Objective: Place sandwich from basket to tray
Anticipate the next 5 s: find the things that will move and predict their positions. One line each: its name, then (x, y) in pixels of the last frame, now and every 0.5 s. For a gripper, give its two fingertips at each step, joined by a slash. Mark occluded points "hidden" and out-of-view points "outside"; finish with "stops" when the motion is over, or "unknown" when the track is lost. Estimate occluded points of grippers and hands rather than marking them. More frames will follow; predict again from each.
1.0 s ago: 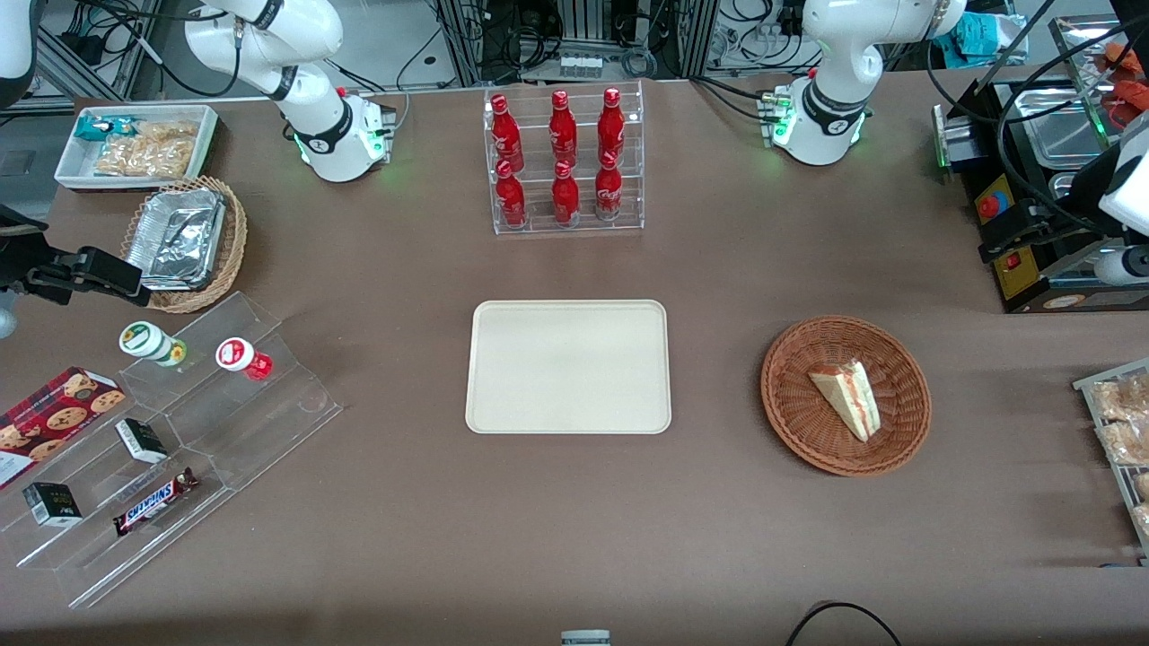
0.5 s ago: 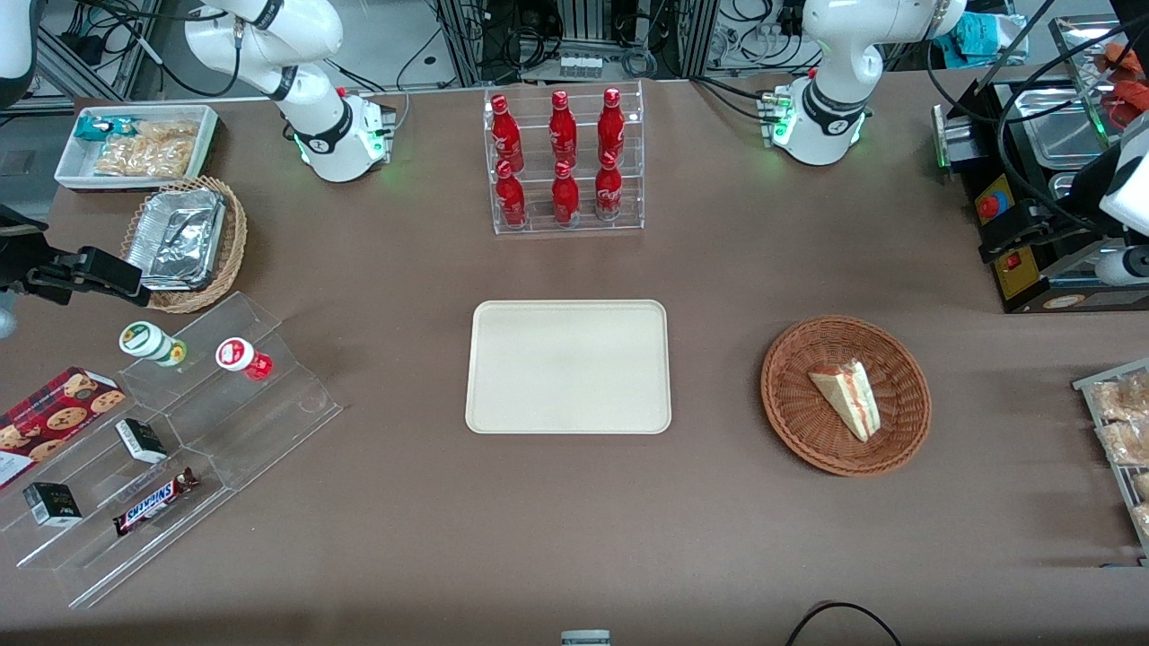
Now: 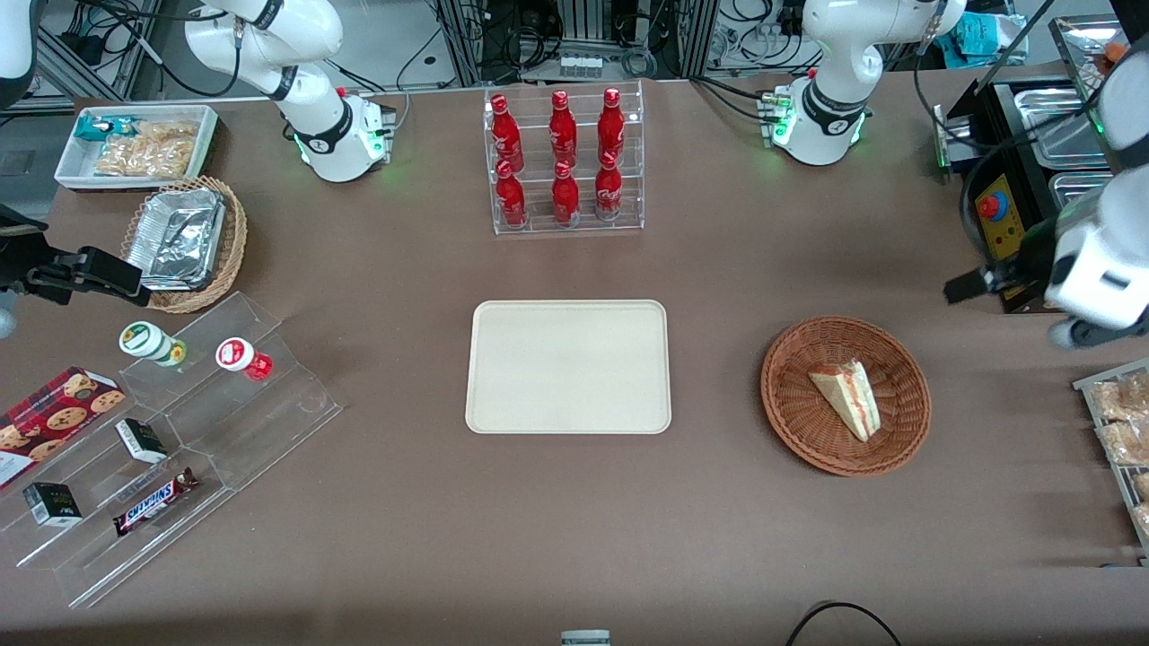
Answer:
triangular sandwich: (849, 397) (849, 397) (849, 397) (849, 397) (843, 405) (738, 390) (635, 374) (587, 371) (574, 371) stops
gripper: (948, 299)/(1012, 278) (865, 379)/(908, 346) (840, 398)/(875, 364) (831, 395)/(862, 366) (835, 396)/(847, 385) (737, 370)/(754, 362) (616, 348)/(632, 345) (577, 353)/(592, 352) (566, 354)/(582, 352) (553, 356)/(594, 351) (654, 358)/(713, 348)

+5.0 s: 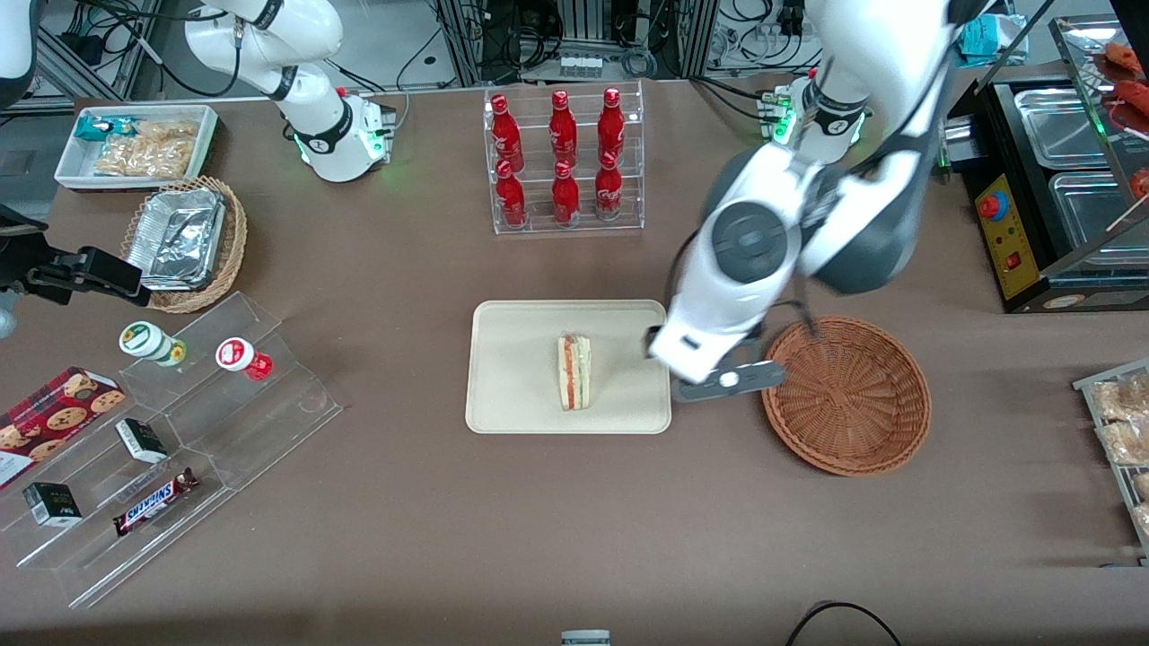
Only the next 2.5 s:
gripper: (662, 356)/(722, 345) (790, 293)/(854, 283) (887, 265)/(953, 256) (921, 261)/(990, 253) (953, 261)/(1024, 256) (963, 260)/(1036, 256)

